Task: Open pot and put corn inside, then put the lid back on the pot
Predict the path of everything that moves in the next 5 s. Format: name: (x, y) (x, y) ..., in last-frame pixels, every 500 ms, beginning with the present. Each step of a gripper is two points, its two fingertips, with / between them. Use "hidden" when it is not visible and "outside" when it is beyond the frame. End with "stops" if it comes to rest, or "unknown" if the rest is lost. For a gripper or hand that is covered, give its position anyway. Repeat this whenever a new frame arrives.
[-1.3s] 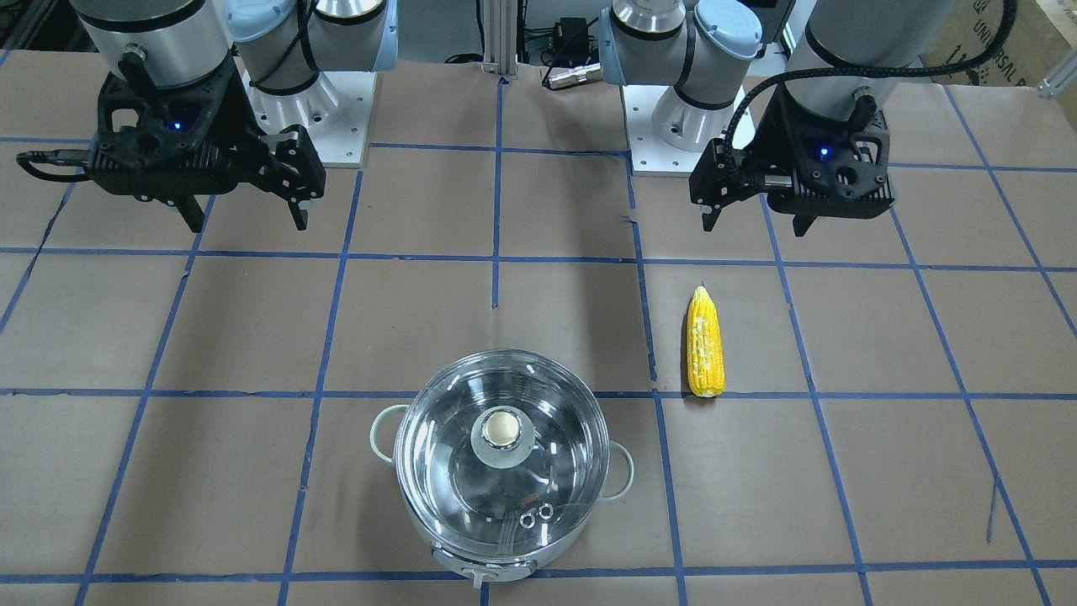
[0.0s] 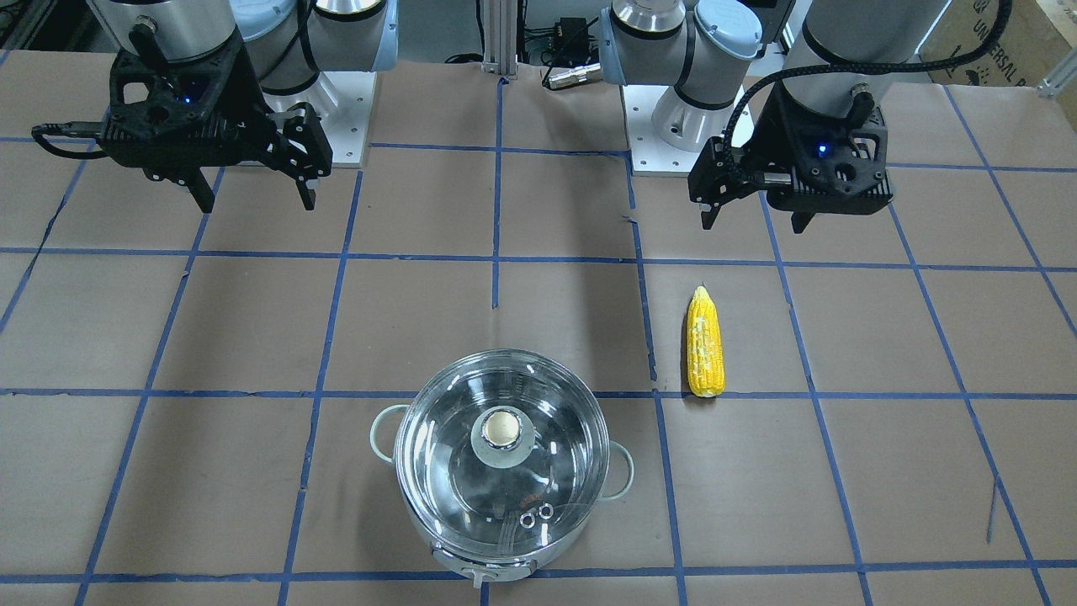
robot's right gripper: (309, 207)/(216, 209) (311, 212)/(219, 214) (369, 263)/(279, 267) (447, 339)/(361, 343) (507, 392)/(427, 396) (529, 407)/(453, 411) (529, 421)/(458, 425) (531, 429)/(461, 434) (520, 435)/(476, 438) stops

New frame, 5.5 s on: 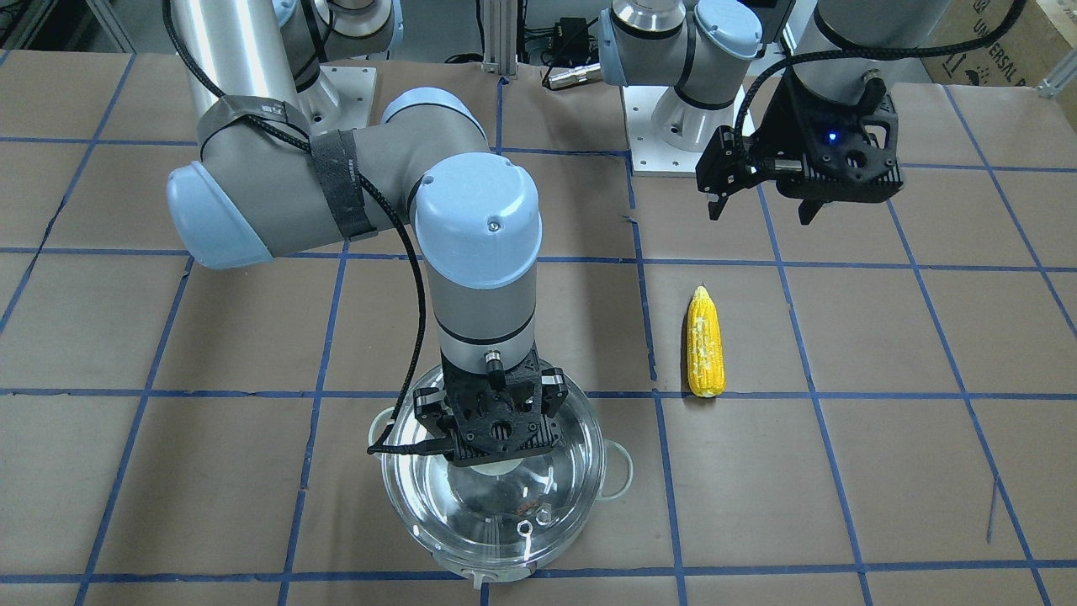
glass pot lid: (493, 463) (380, 468) (268, 473) (175, 463) (136, 453) (135, 447) (135, 445) (135, 445) (140, 445) (151, 446) (185, 444)
yellow corn cob: (705, 343) (705, 343) (705, 343) (705, 343) (709, 346) (716, 349) (638, 384) (542, 425) (505, 449) (488, 463) (480, 466)
robot's left gripper: (798, 219)/(715, 215) (783, 284)/(710, 276) (752, 348)/(690, 336) (732, 364)/(675, 353) (721, 369)/(684, 362) (725, 374)/(704, 371) (677, 392)/(654, 390) (548, 421)/(524, 419) (509, 460)/(485, 457) (521, 475)/(472, 469) (560, 469)/(481, 458)
robot's right gripper: (514, 437)/(470, 444) (439, 443)/(392, 452) (299, 454)/(245, 464) (178, 440)/(119, 449) (142, 425)/(81, 432) (146, 422)/(87, 428) (145, 421)/(86, 427) (145, 420)/(86, 426) (148, 421)/(88, 427) (162, 420)/(103, 426) (190, 418)/(132, 423)

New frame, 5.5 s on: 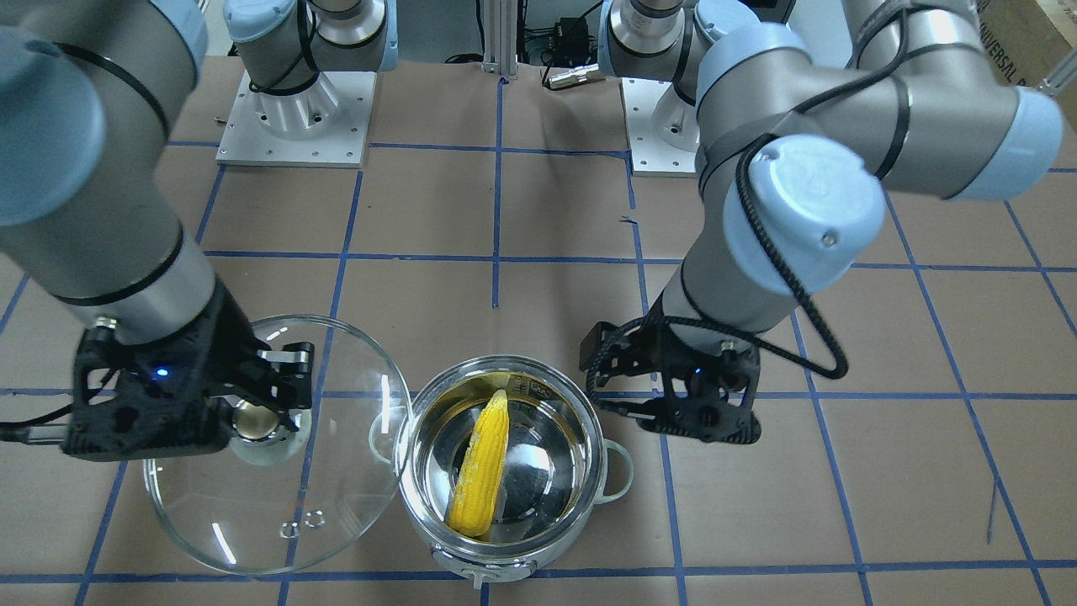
glass pot lid: (278, 444) (351, 453) (424, 461) (489, 468) (494, 464) (499, 461) stops
robot's left gripper: (678, 399)/(595, 387) (745, 266)/(661, 259) (797, 222)/(714, 220) (796, 226)/(713, 223) stops
robot's right gripper: (287, 422)/(232, 426) (419, 449)/(370, 452) (480, 455)/(433, 456) (507, 446)/(462, 447) (515, 445)/(471, 446) (524, 441)/(481, 441) stops

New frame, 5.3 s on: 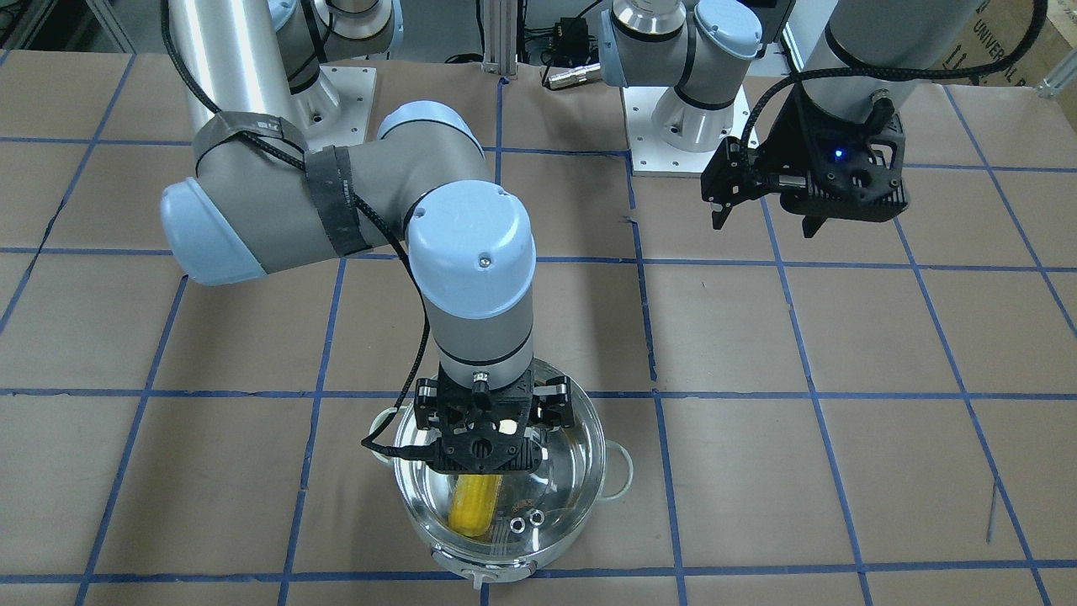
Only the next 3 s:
robot's right gripper: (534, 436)/(459, 435) (456, 423)/(365, 431) (314, 356)/(213, 367) (292, 236)/(198, 245) (297, 226)/(204, 233) (284, 229)/(190, 234) (282, 220)/(188, 224)

